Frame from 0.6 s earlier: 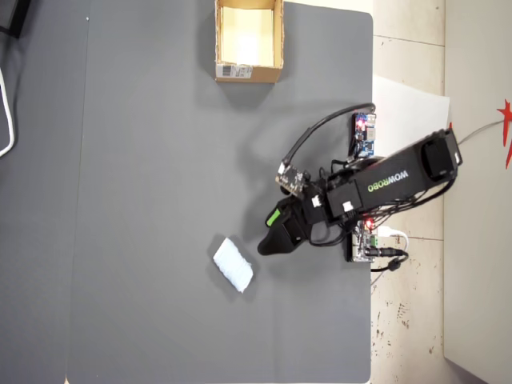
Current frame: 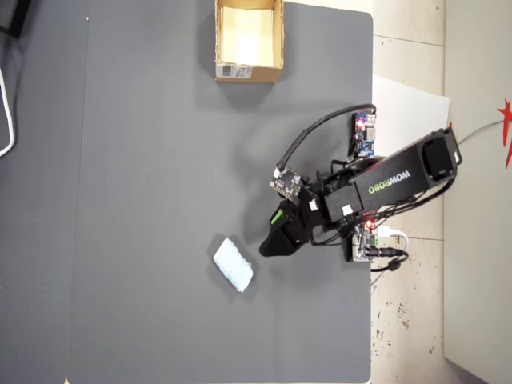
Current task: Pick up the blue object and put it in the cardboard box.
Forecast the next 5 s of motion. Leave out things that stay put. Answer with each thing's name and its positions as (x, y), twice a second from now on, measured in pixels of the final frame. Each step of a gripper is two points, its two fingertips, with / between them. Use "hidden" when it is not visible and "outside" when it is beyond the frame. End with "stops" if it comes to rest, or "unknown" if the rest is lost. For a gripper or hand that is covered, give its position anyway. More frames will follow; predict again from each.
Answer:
light blue yarn spool: (233, 265) (233, 265) (233, 265) (232, 265) (233, 246) (237, 198) (244, 138) (256, 68) (258, 36) (248, 40) (242, 44)
black robot gripper: (261, 253)/(270, 226) (248, 266)/(259, 239) (236, 279)/(248, 251) (229, 282)/(240, 258) (228, 258)/(238, 243) (230, 203)/(240, 199) (237, 133)/(246, 145) (251, 53)/(255, 82) (251, 36)/(254, 63) (237, 79)/(244, 95) (234, 131)/(242, 138)

